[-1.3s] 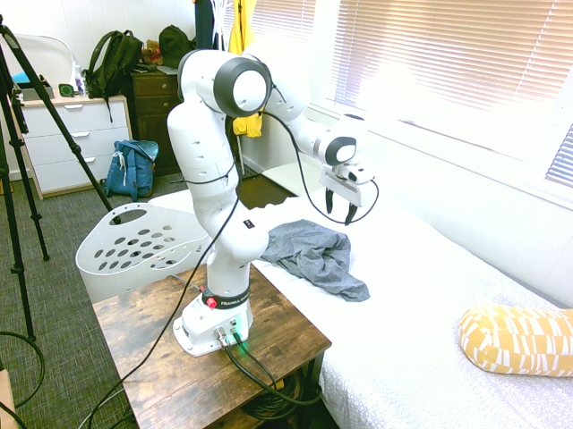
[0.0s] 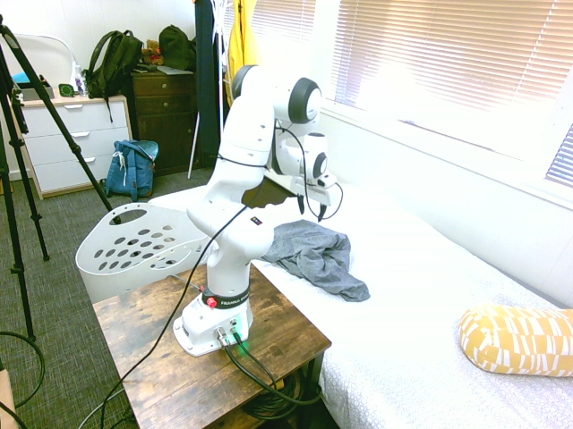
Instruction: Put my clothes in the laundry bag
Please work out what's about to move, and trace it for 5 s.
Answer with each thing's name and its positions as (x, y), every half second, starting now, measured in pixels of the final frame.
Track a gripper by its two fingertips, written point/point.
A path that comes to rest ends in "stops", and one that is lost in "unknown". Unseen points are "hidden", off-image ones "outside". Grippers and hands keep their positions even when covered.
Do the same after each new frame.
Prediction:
gray shirt: (313, 258) (313, 258) (313, 259) (313, 261) (313, 262) (313, 262) (313, 261) (299, 235) (234, 186) (169, 164) (153, 187)
gripper: (320, 223)/(305, 216) (319, 253)/(305, 245) (314, 267)/(300, 260) (313, 271)/(300, 263) (309, 271)/(301, 265) (306, 268)/(304, 267) (306, 262)/(305, 261) (288, 207)/(287, 206) (240, 142)/(239, 141) (175, 108)/(173, 107) (150, 135)/(148, 135)

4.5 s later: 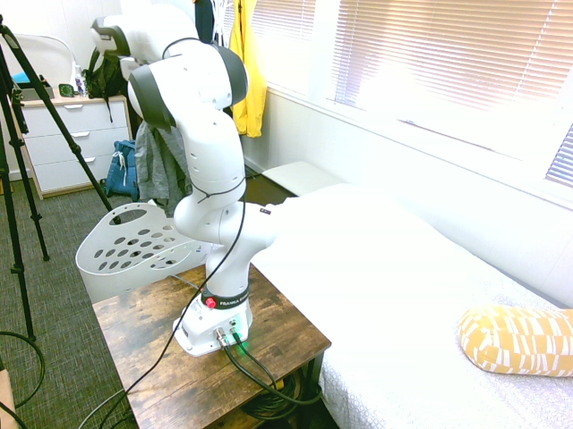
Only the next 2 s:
gray shirt: (167, 164) (151, 189) hidden hidden hidden
gripper: (171, 109)/(169, 108) (149, 140)/(147, 140) (142, 177)/(140, 177) (159, 177)/(148, 175) (247, 178)/(232, 174)

